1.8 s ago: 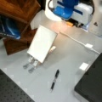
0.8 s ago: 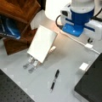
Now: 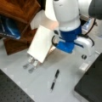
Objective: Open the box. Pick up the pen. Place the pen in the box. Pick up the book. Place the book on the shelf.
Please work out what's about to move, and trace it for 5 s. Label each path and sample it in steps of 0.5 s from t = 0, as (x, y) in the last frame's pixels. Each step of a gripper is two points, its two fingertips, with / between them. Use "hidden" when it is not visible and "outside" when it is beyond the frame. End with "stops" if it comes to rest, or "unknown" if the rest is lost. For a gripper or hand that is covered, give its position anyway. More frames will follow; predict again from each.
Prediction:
robot gripper: (71, 52)/(84, 58) (72, 59)/(86, 62) (75, 63)/(89, 64) (79, 66)/(93, 66) (80, 66)/(93, 66) (79, 67)/(93, 66) (79, 68)/(93, 67) (79, 69)/(92, 68) (79, 70)/(91, 69) (82, 71)/(88, 70) (83, 71)/(87, 70)

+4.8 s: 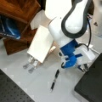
robot gripper: (83, 71)/(87, 71) (83, 71)/(87, 70) (85, 66)/(89, 66) (90, 63)/(94, 62) (100, 61)/(100, 60) outside outside outside outside outside outside

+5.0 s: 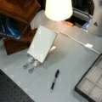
robot gripper: outside outside outside outside (81, 43)/(96, 45) (70, 47)/(85, 49) (61, 51)/(76, 52) (55, 60)/(69, 60) (53, 67)/(66, 66) (54, 71)/(67, 69) (53, 74)/(66, 73)

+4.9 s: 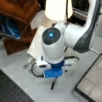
black and silver pen: (55, 80) (55, 80) (55, 80) (55, 80) (55, 80) (55, 81) (56, 80) (59, 76) (62, 71) (67, 65) (79, 66)
robot gripper: (53, 73)/(66, 72) (52, 77)/(64, 76) (52, 79)/(64, 78) (52, 80)/(64, 78) (53, 80)/(62, 79) (54, 80)/(58, 79) (55, 79)/(57, 78) (58, 74)/(60, 74) (61, 69)/(64, 69) (66, 63)/(68, 64) (79, 64)/(81, 65)

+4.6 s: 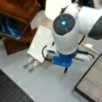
black and silver pen: (68, 64) (82, 67) (97, 70) (100, 73) (100, 76) (100, 78) (100, 81) (100, 83) (100, 85) stops
robot gripper: (67, 62)/(69, 63) (82, 65)/(84, 66) (97, 68)/(99, 69) outside outside outside outside outside outside (87, 60)/(100, 66) (70, 51)/(83, 57)

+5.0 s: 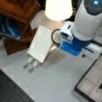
robot gripper: (70, 51)/(83, 57) (62, 43)/(73, 51) (54, 36)/(62, 45) (51, 35)/(58, 44) (50, 36)/(57, 45) (48, 35)/(54, 44) (47, 36)/(53, 45) (47, 36)/(52, 45) (47, 36)/(52, 45) (48, 38)/(51, 44) (48, 39)/(50, 42)

